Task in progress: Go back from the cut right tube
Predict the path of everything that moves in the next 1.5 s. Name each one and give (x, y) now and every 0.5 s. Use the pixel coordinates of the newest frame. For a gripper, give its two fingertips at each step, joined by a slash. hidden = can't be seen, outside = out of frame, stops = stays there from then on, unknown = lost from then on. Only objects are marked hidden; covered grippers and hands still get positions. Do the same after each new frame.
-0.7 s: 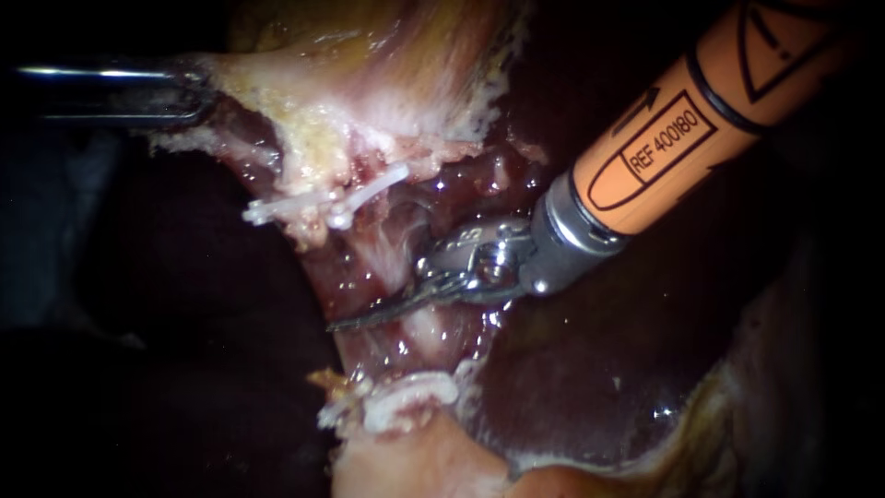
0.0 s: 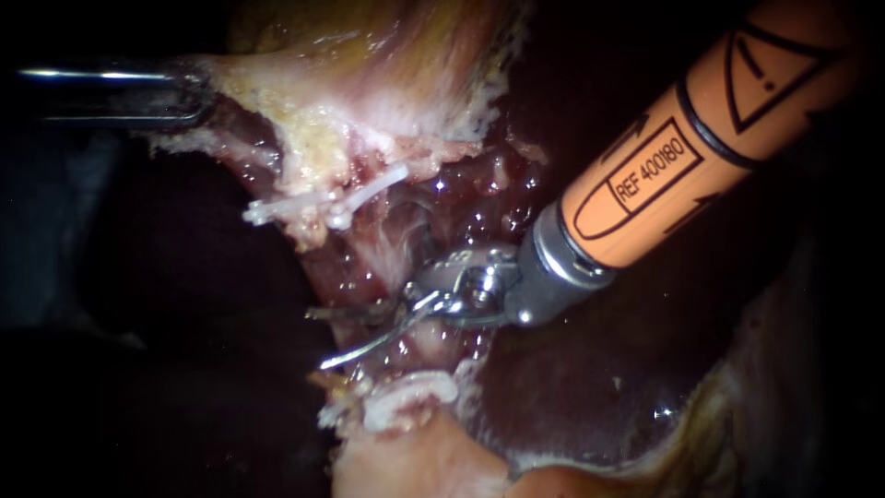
right gripper: (307, 314)/(321, 367) (375, 290)/(376, 362) (507, 268)/(515, 348) (548, 248)/(555, 329)

